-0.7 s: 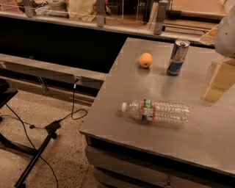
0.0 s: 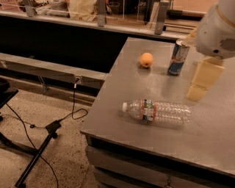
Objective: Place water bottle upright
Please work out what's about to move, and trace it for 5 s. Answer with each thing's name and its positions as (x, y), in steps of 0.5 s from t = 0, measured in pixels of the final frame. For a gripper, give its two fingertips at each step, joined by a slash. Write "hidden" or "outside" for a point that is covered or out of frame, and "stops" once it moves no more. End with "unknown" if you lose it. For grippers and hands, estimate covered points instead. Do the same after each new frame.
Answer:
clear plastic water bottle: (157, 112) (157, 112) (157, 112) (157, 112) (157, 112) (158, 112) (158, 112) (159, 113) (160, 115) (175, 112) (189, 107)
robot gripper with yellow fingers: (191, 103)/(178, 50) (158, 104)/(151, 54) (138, 111)/(135, 64) (128, 123)/(130, 76) (129, 136)/(133, 90) (130, 130)/(133, 97) (131, 124)/(133, 104) (132, 120)/(133, 109) (133, 120)/(134, 110) (147, 112)/(149, 101) (162, 103)/(163, 91)

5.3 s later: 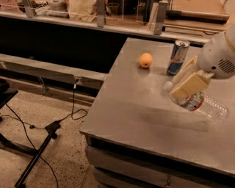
clear plastic water bottle: (199, 103) (220, 94) (221, 87) (215, 83) (201, 74) (197, 62) (200, 62) (195, 76) (190, 87) (188, 91) (186, 93)
robot gripper with yellow fingers: (173, 97)/(173, 84) (200, 83)/(201, 68) (205, 75)/(206, 59) (204, 69)/(204, 54) (204, 59)/(202, 44) (212, 45)/(215, 31) (217, 46)/(221, 32) (209, 62)/(213, 48) (203, 74)/(206, 60) (202, 82)/(201, 63) (205, 94)/(193, 63)

